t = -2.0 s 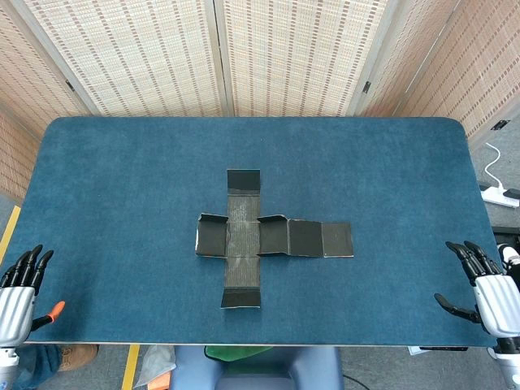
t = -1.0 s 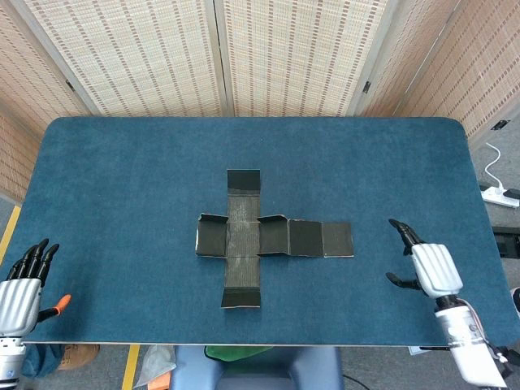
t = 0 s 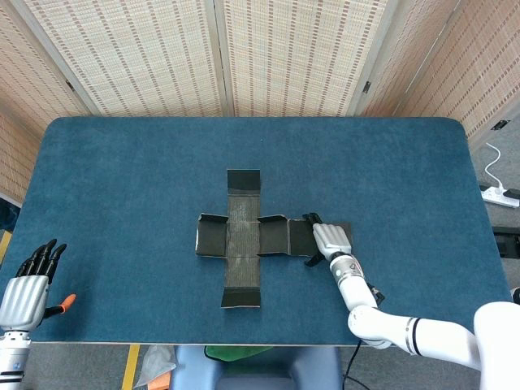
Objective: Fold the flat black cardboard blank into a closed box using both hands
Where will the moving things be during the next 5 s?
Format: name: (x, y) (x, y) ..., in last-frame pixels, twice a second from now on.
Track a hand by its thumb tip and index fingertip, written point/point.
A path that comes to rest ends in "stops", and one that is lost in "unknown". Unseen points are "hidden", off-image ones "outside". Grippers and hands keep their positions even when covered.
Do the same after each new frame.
black cardboard box blank: (262, 238) (262, 238) (259, 238) (246, 249) (243, 249) (243, 249) (245, 251) (244, 251) (240, 250) (238, 250) (232, 251)
left robot hand: (75, 296)/(65, 245) (75, 296)/(65, 245) (79, 292)/(71, 241) (126, 253)/(129, 214) (155, 245)/(163, 203) (180, 256)/(191, 210) (201, 267)/(211, 216) (215, 274)/(222, 225) (221, 283)/(222, 236) (223, 284)/(221, 240) (217, 283)/(216, 241)
right robot hand: (305, 262)/(304, 215) (301, 259)/(301, 214) (298, 256)/(297, 217) (284, 262)/(279, 222) (279, 262)/(275, 222) (279, 261)/(274, 221) (272, 256)/(263, 220) (256, 248)/(244, 220) (242, 247)/(229, 224) (236, 247)/(213, 223) (248, 245)/(222, 212)

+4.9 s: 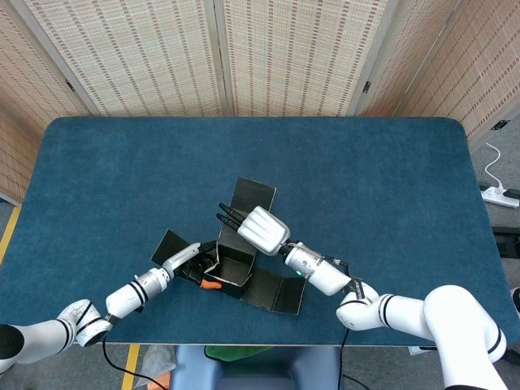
black cardboard box blank: (236, 252) (219, 245) (207, 224) (201, 208) (206, 208) (205, 216) (207, 222) (215, 228) (223, 236) (226, 240) (227, 240)
left robot hand: (220, 285)/(219, 243) (206, 274)/(204, 234) (192, 250)/(188, 218) (185, 231)/(178, 206) (189, 233)/(185, 208) (194, 248)/(194, 214) (201, 258)/(198, 220) (208, 267)/(203, 227) (217, 277)/(212, 234) (221, 280)/(216, 237) (220, 281)/(215, 236)
right robot hand: (243, 246)/(217, 215) (269, 238)/(241, 199) (293, 238)/(283, 189) (296, 241)/(302, 182) (264, 237)/(267, 180) (250, 231)/(245, 180) (239, 236)/(220, 195) (237, 250)/(210, 218) (238, 266)/(213, 241) (237, 271)/(214, 251) (237, 273)/(220, 259)

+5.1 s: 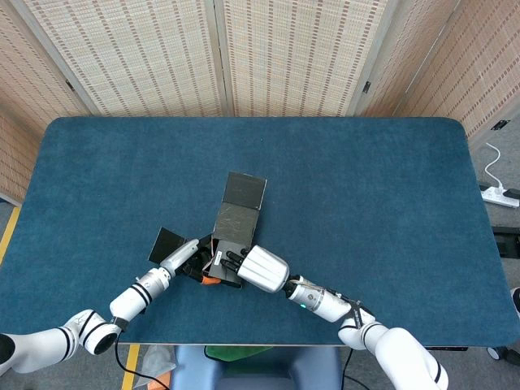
left robot hand: (219, 281)/(215, 236) (220, 282)/(217, 236) (221, 283)/(218, 236) (222, 283)/(219, 235) (220, 287)/(219, 236) (220, 289)/(219, 238) stops
right robot hand: (237, 273)/(222, 261) (239, 275)/(224, 264) (240, 276)/(226, 267) stops

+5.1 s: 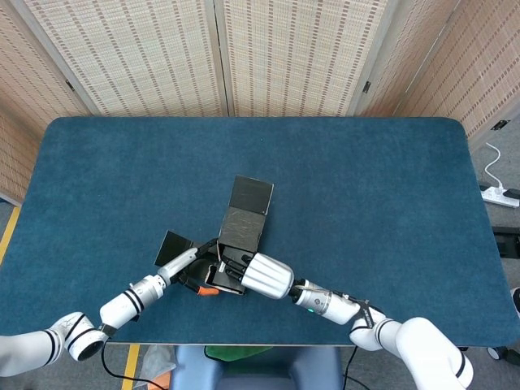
black cardboard box blank: (230, 245) (232, 245) (232, 247) (231, 247) (231, 247) (233, 243) (236, 239) (236, 239) (235, 237) (229, 227) (227, 225)
left robot hand: (218, 292)/(219, 241) (219, 291)/(220, 241) (221, 288)/(221, 243) (221, 287)/(221, 244) (221, 286)/(221, 244) (217, 282)/(218, 238) (211, 278)/(211, 224) (202, 278)/(200, 221) (195, 277)/(192, 219) stops
right robot hand: (241, 280)/(225, 270) (242, 282)/(228, 274) (243, 280)/(230, 272) (244, 281)/(234, 274) (245, 279)/(237, 274) (253, 276)/(239, 265) (268, 273)/(242, 247) (287, 299)/(279, 249) (264, 298)/(269, 245) (255, 277)/(263, 225) (248, 276)/(260, 226)

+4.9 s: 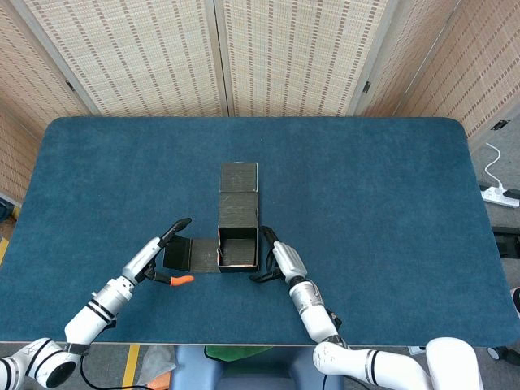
black cardboard box blank: (227, 226) (224, 222) (225, 197) (223, 200) (236, 219) (236, 226) (234, 230) (234, 232) (238, 229) (239, 231) (238, 234)
left robot hand: (193, 278)/(191, 220) (184, 282)/(182, 223) (183, 292)/(184, 272) (201, 311)/(214, 288) (191, 266)/(202, 245) (199, 263)/(210, 242) (209, 270)/(223, 250) (215, 275)/(231, 259) (219, 278)/(235, 262) (224, 281)/(240, 264) (223, 282)/(239, 265)
right robot hand: (250, 278)/(261, 227) (241, 269)/(255, 221) (233, 247)/(254, 209) (236, 249)/(261, 207) (246, 270)/(266, 225) (245, 281)/(261, 235) (241, 287)/(256, 239) (243, 288)/(256, 239) (250, 284)/(261, 236) (254, 285)/(261, 238) (255, 286)/(260, 240)

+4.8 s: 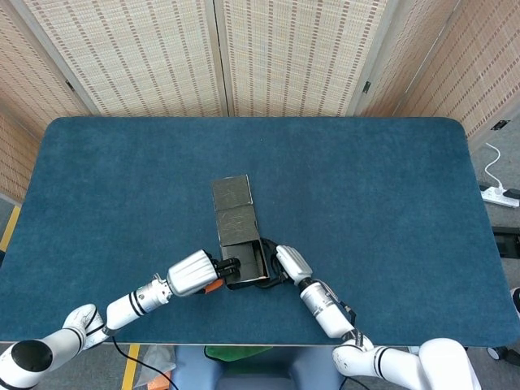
black cardboard box blank: (239, 232) (236, 236) (234, 239) (234, 240) (235, 239) (236, 236) (230, 232) (228, 233) (232, 234) (234, 235) (236, 236)
left robot hand: (223, 281)/(240, 265) (223, 282)/(238, 265) (223, 284)/(236, 267) (222, 284)/(234, 267) (221, 282)/(232, 267) (217, 280)/(231, 264) (205, 273)/(224, 243) (196, 274)/(208, 230) (197, 281)/(205, 232) (203, 287)/(211, 238) (214, 289)/(215, 240)
right robot hand: (255, 285)/(261, 239) (254, 288)/(258, 242) (253, 292)/(256, 245) (252, 294)/(254, 247) (252, 294)/(256, 247) (251, 291)/(257, 244) (243, 286)/(250, 236) (243, 296)/(250, 242) (256, 291)/(263, 233) (272, 275)/(279, 213) (277, 269)/(285, 209)

